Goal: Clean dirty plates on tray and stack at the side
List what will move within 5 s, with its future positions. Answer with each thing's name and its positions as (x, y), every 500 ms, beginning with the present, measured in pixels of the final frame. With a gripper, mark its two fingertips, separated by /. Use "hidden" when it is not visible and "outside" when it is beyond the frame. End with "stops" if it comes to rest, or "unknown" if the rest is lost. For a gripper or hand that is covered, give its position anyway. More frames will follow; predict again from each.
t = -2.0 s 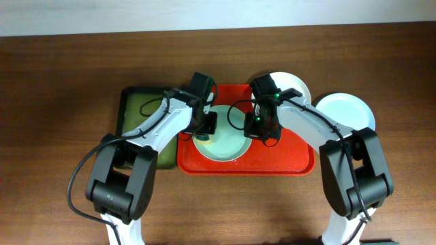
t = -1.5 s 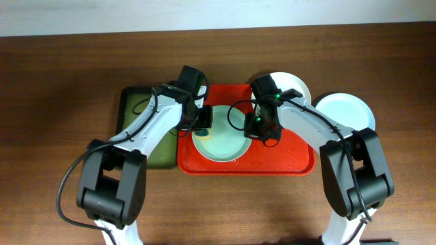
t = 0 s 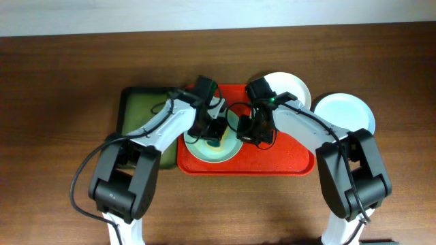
green and yellow sponge: (215, 142) (149, 125) (152, 131) (153, 133) (153, 133) hidden hidden hidden (153, 133) stops
pale green plate: (213, 134) (213, 134) (213, 134) (228, 136) (215, 113) (168, 119) (154, 119) (151, 117) (179, 106) (294, 104) (351, 116)
robot's left gripper: (219, 137)/(219, 137) (151, 120)/(151, 120) (115, 86)/(149, 78) (80, 90)/(115, 75) stops
robot's right gripper: (242, 140)/(242, 140) (242, 140)/(242, 140) (238, 140)/(247, 142) (249, 142)/(249, 142) (257, 117)/(257, 117) (191, 111)/(191, 111) (175, 119)/(175, 119) (175, 115)/(175, 115) (183, 113)/(183, 113) (353, 110)/(353, 110) (367, 135)/(379, 148)

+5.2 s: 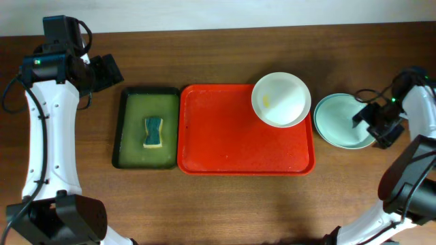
white plate: (281, 99) (281, 99) (281, 99) (281, 99) (272, 103) (248, 122) (236, 134) (236, 132) (234, 129) stops
robot's left gripper: (80, 90)/(115, 75) (80, 90)/(115, 75) (80, 90)/(115, 75) (80, 90)/(115, 75) (80, 90)/(115, 75) (80, 90)/(115, 75) (80, 90)/(115, 75) (80, 90)/(115, 75) (127, 117)/(160, 111) (149, 129)/(161, 127) (149, 135)/(157, 134)
robot's right gripper: (354, 128)/(372, 144) (378, 159)/(378, 160) (369, 145)/(369, 145) (305, 76)/(318, 75) (308, 100)/(308, 100) (260, 135)/(268, 135) (266, 129)/(272, 131) (264, 136)/(264, 136) stops

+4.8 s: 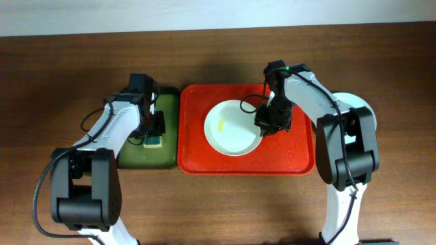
green and yellow sponge: (153, 134) (149, 122) (119, 46) (133, 96) (158, 107) (191, 115) (199, 116) (200, 120) (201, 125) (203, 121) (171, 131)
white plate: (234, 127) (234, 127) (234, 127) (234, 127) (227, 131) (214, 130) (216, 128) stops
robot's left gripper: (148, 133)/(157, 132) (150, 122)/(150, 122) (114, 61)/(114, 61) (138, 103)/(138, 103) (159, 103)/(159, 103) (193, 110)/(193, 110) (202, 111)/(202, 111) (202, 123)/(202, 123) (215, 128)/(215, 128) (217, 131)/(217, 131) (148, 127)/(148, 127)
robot's right gripper: (262, 136)/(262, 136) (254, 133)/(270, 139) (254, 98)/(278, 103) (253, 120)/(268, 121) (249, 137)/(250, 137) (243, 131)/(249, 133) (244, 132)/(245, 132) (245, 133)/(245, 133) stops

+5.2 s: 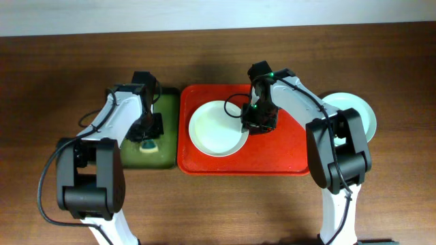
white plate: (218, 128) (217, 129) (190, 103) (164, 77) (201, 76) (333, 112) (348, 118) (345, 117) stops
robot's left gripper: (145, 139)/(152, 138) (72, 84)/(106, 67) stops
robot's right gripper: (243, 132)/(251, 133) (246, 135)/(246, 135) (213, 96)/(213, 96) (165, 48)/(165, 48) (188, 92)/(188, 92) (383, 110)/(383, 111) (354, 124)/(379, 141) (304, 110)/(331, 110) (271, 107)/(296, 99) (270, 107)/(295, 99) (333, 140)/(392, 106)

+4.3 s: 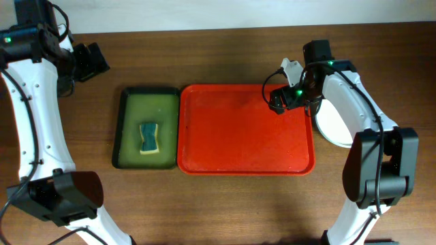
robot's left gripper: (73, 85)/(106, 67) (73, 85)/(106, 67) (73, 85)/(106, 67) (73, 85)/(106, 67) (73, 85)/(106, 67) (73, 84)/(107, 67) (55, 105)/(106, 91) (88, 164)/(129, 157) (97, 147)/(135, 145) (110, 155)/(147, 155) (110, 155)/(147, 155)
robot's right gripper: (270, 107)/(295, 99) (277, 85)/(311, 64) (353, 230)/(417, 207) (306, 145)/(349, 134) (305, 149)/(341, 146) stops

